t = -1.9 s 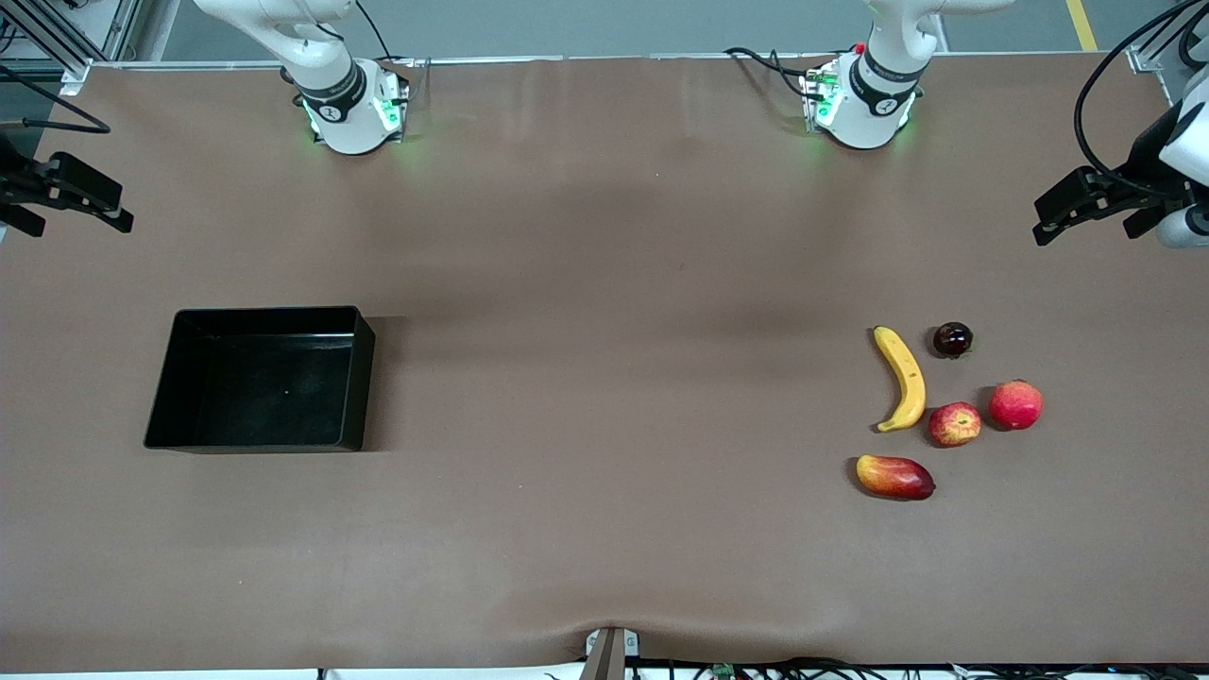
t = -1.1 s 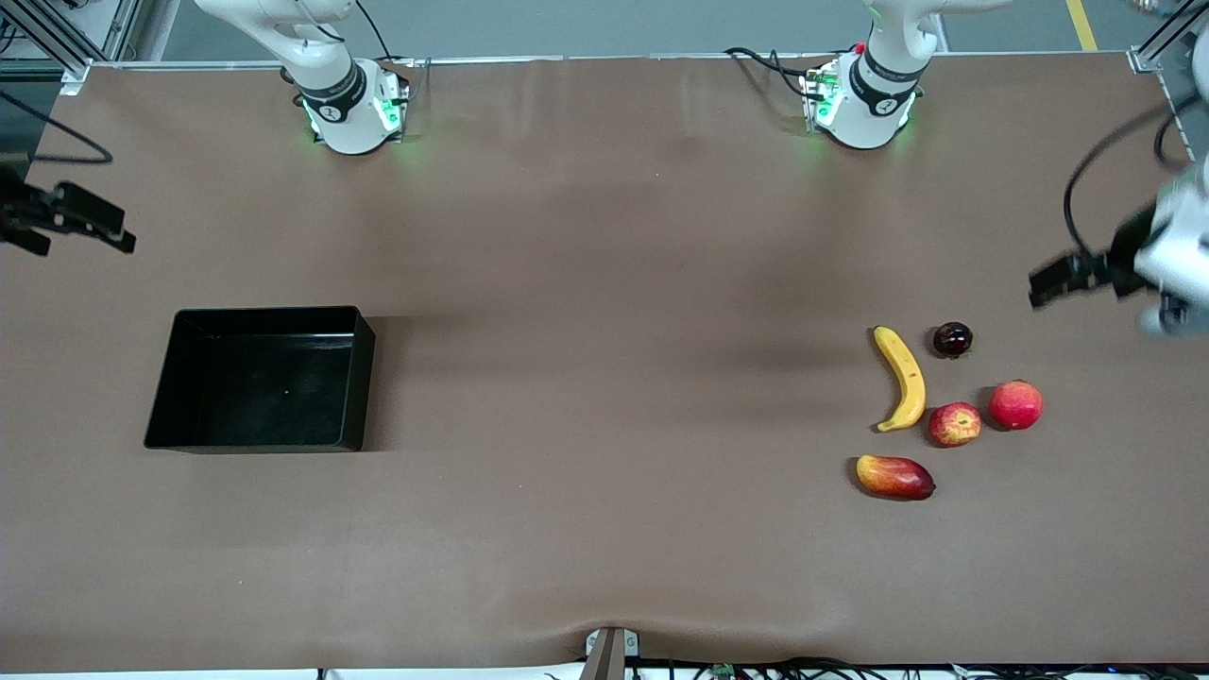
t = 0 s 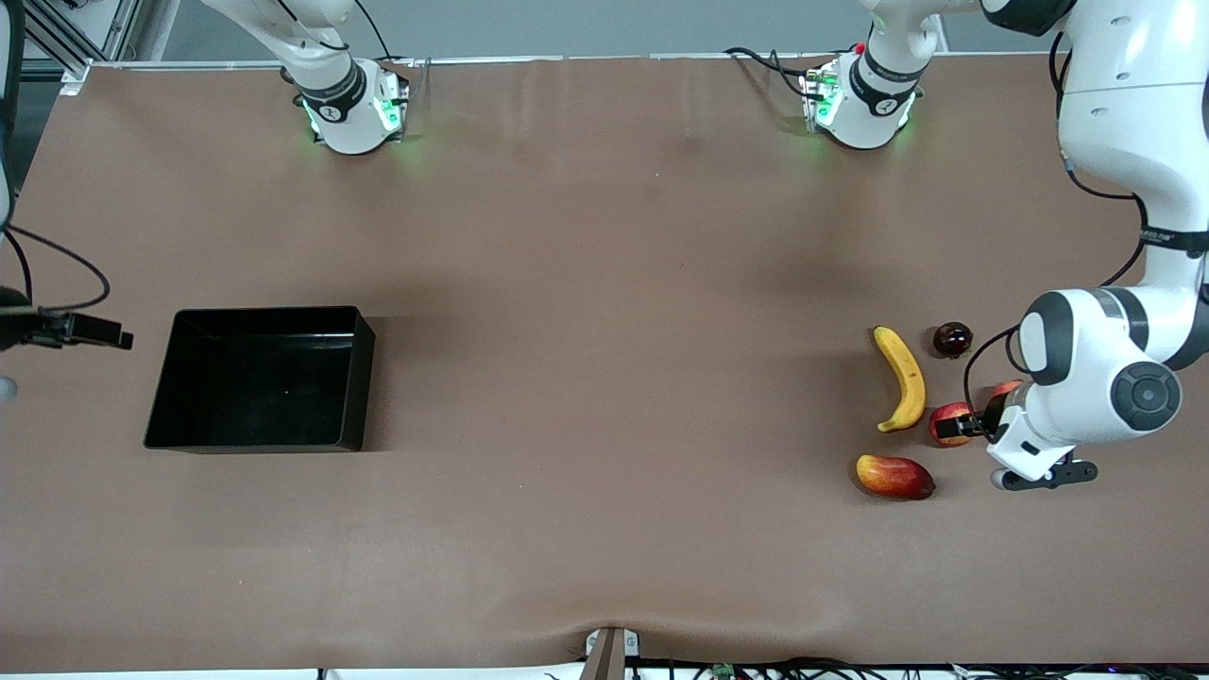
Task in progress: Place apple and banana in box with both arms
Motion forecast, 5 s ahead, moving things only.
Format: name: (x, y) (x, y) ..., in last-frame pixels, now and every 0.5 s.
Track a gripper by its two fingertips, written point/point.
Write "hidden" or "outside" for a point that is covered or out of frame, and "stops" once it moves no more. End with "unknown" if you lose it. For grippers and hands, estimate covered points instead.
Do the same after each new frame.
black box: (261, 380) (261, 380) (261, 380) (260, 380) (257, 376) (318, 373) (480, 371) (628, 359) (657, 361) stops
red-yellow apple: (954, 423) (954, 423) (955, 424) (980, 425) (1017, 420) (1028, 400) (1023, 389) (984, 380) (892, 365) hidden hidden
robot's left gripper: (941, 431)/(994, 423) (931, 428)/(983, 422) (938, 427)/(975, 424) (962, 438)/(1002, 434) (997, 419)/(1042, 414) (1007, 396)/(1055, 392) (996, 391)/(1046, 388) (960, 377)/(1009, 372) (860, 361)/(905, 353) (741, 358)/(781, 348) (691, 349)/(727, 341)
robot's right gripper: (63, 340)/(127, 341) (116, 390)/(169, 390) (129, 391)/(179, 390) (163, 388)/(179, 388) (158, 388)/(161, 388) (197, 381)/(200, 381) (373, 376)/(377, 376) (531, 357)/(534, 357) (558, 359)/(568, 359) (459, 384)/(507, 388) (286, 379)/(345, 391)

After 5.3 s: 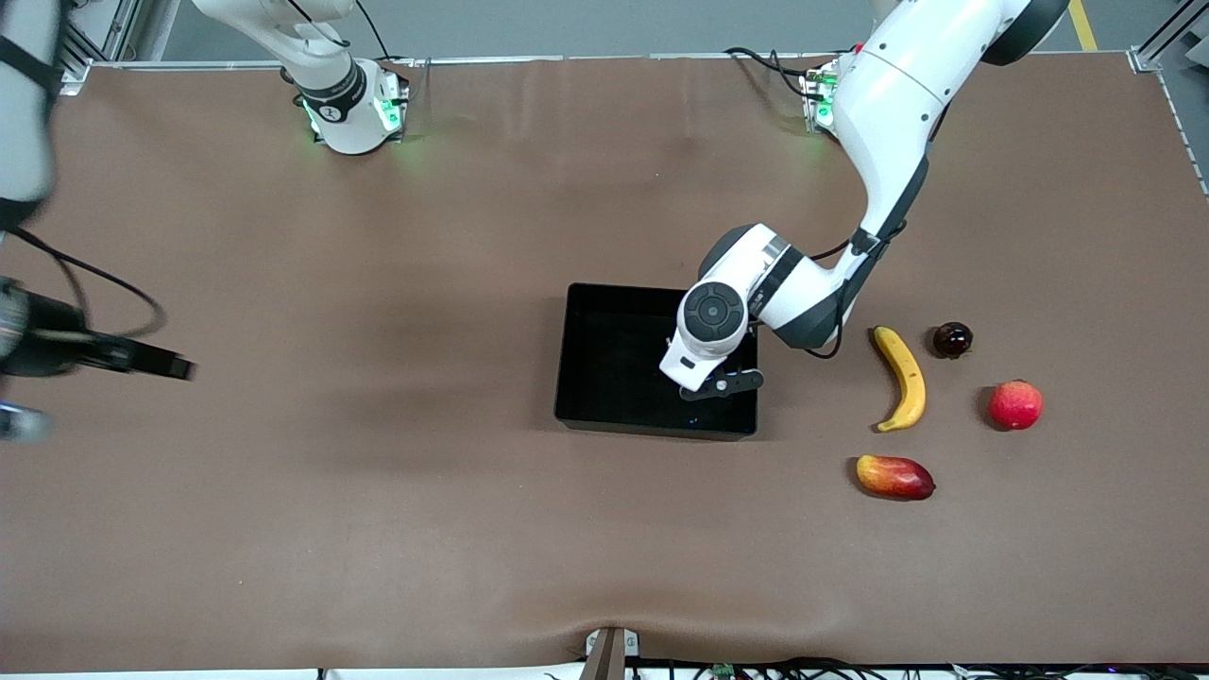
yellow banana: (905, 378) (905, 378) (905, 378) (905, 378) (905, 378) (880, 370) (843, 360) (798, 349) (673, 350) (629, 359) (625, 365)
robot's left gripper: (689, 347)/(724, 340) (686, 363)/(738, 352) (834, 396)/(894, 385) (908, 403)/(960, 400) (899, 392)/(943, 392) (895, 379)/(920, 379) (889, 375)/(909, 376) (793, 352)/(816, 351) (670, 356)/(691, 356) (630, 366)/(649, 367) (627, 366)/(645, 366)
robot's right gripper: (127, 360)/(190, 371) (15, 268)/(88, 279) (50, 231)/(128, 236) (47, 252)/(129, 252) stops

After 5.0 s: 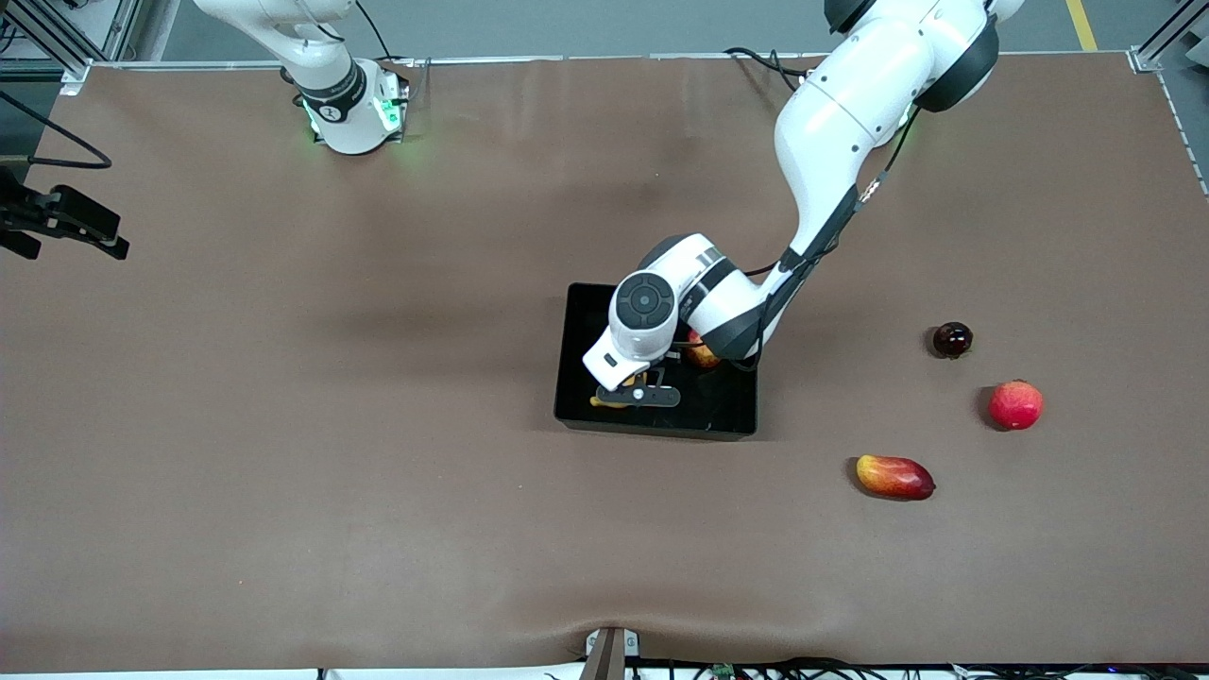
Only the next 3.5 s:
robot's left gripper: (627, 365)/(644, 366) (628, 389)/(678, 390) (821, 417)/(893, 404) (997, 375)/(1080, 361) (1044, 289)/(1128, 280) (1015, 240)/(1096, 233) (1021, 242)/(1101, 235) (1026, 251)/(1105, 243)
robot's right gripper: (40, 252)/(122, 252) (41, 252)/(122, 253) (40, 253)/(122, 253) (42, 255)/(123, 256) (25, 259)/(110, 259) (13, 263)/(100, 264) (34, 269)/(119, 267) (40, 275)/(125, 273)

